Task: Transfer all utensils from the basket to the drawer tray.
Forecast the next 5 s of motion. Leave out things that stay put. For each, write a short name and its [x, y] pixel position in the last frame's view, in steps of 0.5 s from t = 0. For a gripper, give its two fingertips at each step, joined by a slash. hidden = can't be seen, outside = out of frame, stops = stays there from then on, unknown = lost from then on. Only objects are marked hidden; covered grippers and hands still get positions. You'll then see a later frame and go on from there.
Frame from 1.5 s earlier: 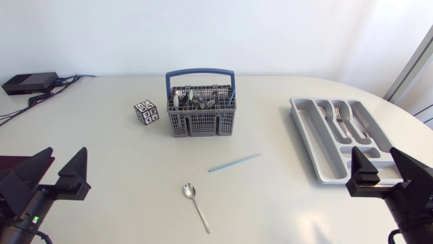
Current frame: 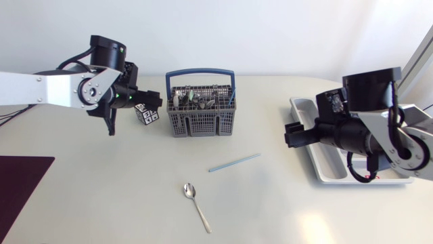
grey cutlery basket with blue handle: [202, 108] [200, 114] [198, 119] [200, 126] [204, 133] [207, 135] [208, 133] stops
metal spoon: [196, 205] [196, 205] [196, 205] [196, 205] [196, 205] [196, 205] [196, 205] [196, 205] [196, 205] [200, 207] [247, 198]
light blue straw: [234, 163] [234, 163] [234, 163] [236, 167] [240, 173] [242, 175] [243, 173] stops
robot's left gripper: [130, 93]/[157, 98] [158, 82]/[177, 86] [170, 85]/[172, 86] [173, 99]/[176, 100] [157, 92]/[177, 100] [140, 108]/[163, 121] [138, 115]/[162, 129] [127, 120]/[150, 131] [124, 120]/[147, 131] [124, 121]/[148, 131] [127, 118]/[150, 129]
robot's right gripper: [284, 130]/[315, 123] [266, 137]/[294, 128] [255, 129]/[282, 120] [254, 138]/[279, 126] [237, 164]/[259, 145] [245, 150]/[268, 135] [207, 185]/[230, 165] [191, 217]/[214, 196] [192, 210]/[207, 196] [198, 205]/[200, 203] [218, 203]/[218, 203]

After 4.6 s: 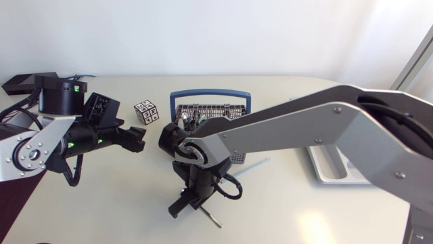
metal spoon: [201, 207] [259, 195] [317, 183] [363, 177] [375, 177] stops
light blue straw: [245, 171] [245, 171] [245, 171] [245, 171] [245, 171] [245, 171] [245, 171] [247, 175] [259, 163] [276, 122] [276, 93]
robot's left gripper: [124, 121]/[147, 131] [132, 120]/[155, 132] [175, 139]/[194, 158] [208, 149]/[224, 170] [215, 154]/[230, 176] [220, 161]/[234, 182] [224, 171]/[233, 185] [231, 184]/[233, 186] [240, 181]/[241, 181] [263, 135]/[263, 136] [260, 118]/[261, 119]
robot's right gripper: [199, 207]/[200, 206] [232, 191]/[232, 191] [311, 184]/[311, 184] [363, 180]/[363, 180] [373, 177]/[373, 177] [380, 176]/[373, 153] [374, 178]/[368, 147] [365, 182]/[359, 150] [330, 174]/[331, 145] [288, 129]/[294, 124] [263, 100]/[266, 103]

